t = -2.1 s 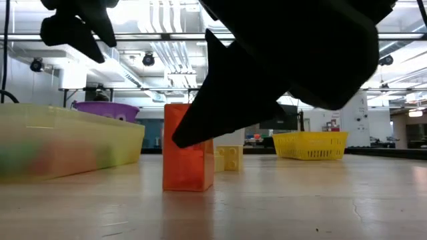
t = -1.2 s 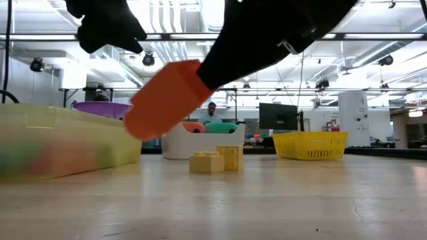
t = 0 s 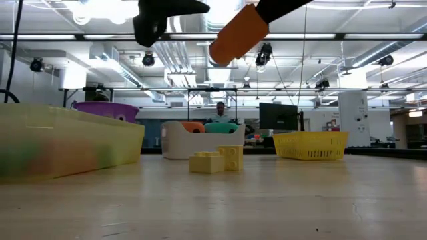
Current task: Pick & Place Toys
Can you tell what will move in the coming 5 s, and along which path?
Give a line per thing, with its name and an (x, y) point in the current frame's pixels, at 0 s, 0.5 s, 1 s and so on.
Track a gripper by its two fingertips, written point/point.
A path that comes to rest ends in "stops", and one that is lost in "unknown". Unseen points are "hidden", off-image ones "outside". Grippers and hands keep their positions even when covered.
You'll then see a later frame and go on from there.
orange rectangular block: (239, 35) hidden hidden hidden hidden hidden hidden hidden (99, 59) (92, 99) (87, 128)
robot's left gripper: (208, 6)/outside (205, 11)/outside outside outside outside outside outside outside (103, 80)/(110, 74) (87, 114)/(95, 114) (82, 132)/(87, 133)
robot's right gripper: (251, 29)/(251, 29) outside outside outside outside outside outside outside outside (275, 39)/(274, 35) (273, 37)/(272, 34)

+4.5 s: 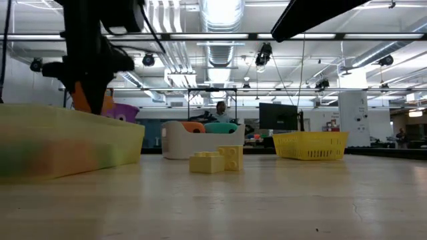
orange rectangular block: (92, 99) (87, 128) (83, 151) stops
robot's left gripper: (87, 114)/(95, 114) (82, 132)/(87, 133) (74, 144)/(79, 145) (73, 144)/(79, 145) (71, 144)/(81, 146) (69, 131)/(84, 133) (92, 99)/(111, 90) (158, 98)/(166, 81) (202, 120)/(207, 116) (194, 138)/(199, 139) (202, 158)/(209, 162)
robot's right gripper: (275, 39)/(274, 35) (273, 37)/(272, 34) (270, 34)/(269, 31) (269, 31)/(268, 29) (269, 31)/(268, 29) (269, 31)/(268, 29) (270, 32)/(268, 29) (306, 26)/(306, 25) (355, 27)/(344, 38) outside/(343, 4) outside/(343, 7)

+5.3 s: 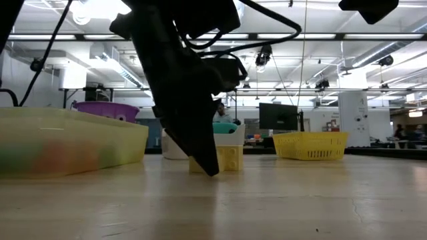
yellow toy brick: (207, 163) (207, 163) (201, 163) (197, 163) (153, 140) (110, 118) hidden hidden hidden hidden hidden
robot's left gripper: (202, 166)/(212, 173) (193, 175)/(222, 174) (184, 172)/(206, 171) (188, 169)/(196, 170) (172, 104)/(176, 103) (112, 83)/(115, 82) (78, 138)/(82, 139) (80, 144)/(84, 143) (80, 144)/(84, 143) (78, 136)/(92, 133) (190, 55)/(190, 20)
robot's right gripper: outside/(342, 7) outside/(342, 6) outside/(342, 4) outside/(342, 4) outside outside/(336, 4) outside stops

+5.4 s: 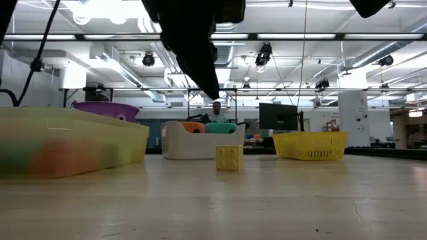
yellow toy brick: (230, 158) (230, 158) (230, 158) (231, 158) (231, 158) (232, 158) (179, 117) (126, 75) hidden hidden hidden
robot's left gripper: (214, 95)/(211, 86) (235, 127)/(233, 125) (228, 146)/(225, 150) (228, 152)/(227, 157) (223, 162)/(223, 166) (229, 162)/(230, 163) (220, 133)/(221, 132) (125, 82)/(127, 80) (63, 141)/(65, 142) (61, 150)/(63, 151) (63, 150)/(66, 151)

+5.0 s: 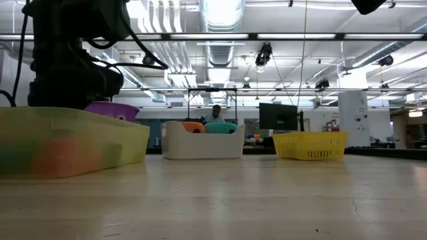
robot's left gripper: (63, 150)/(66, 151) (58, 151)/(68, 150) (81, 101)/(94, 79) (124, 55)/(124, 53) (142, 16)/(141, 15) (137, 22)/(136, 20) (136, 50)/(135, 49) (125, 63)/(124, 62) (119, 69)/(118, 68) (110, 62)/(109, 61) (108, 76)/(106, 75)
robot's right gripper: outside outside outside outside outside outside outside (346, 8)/(345, 9) (356, 31)/(354, 32) (361, 32)/(359, 33) (360, 37)/(358, 38)

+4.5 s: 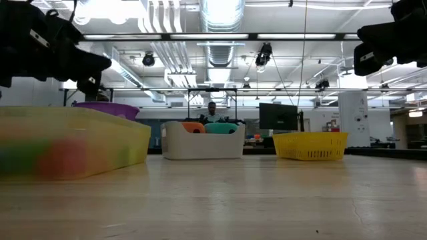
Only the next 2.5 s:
robot's left gripper: (110, 62)/(109, 61) (108, 76)/(106, 75) stops

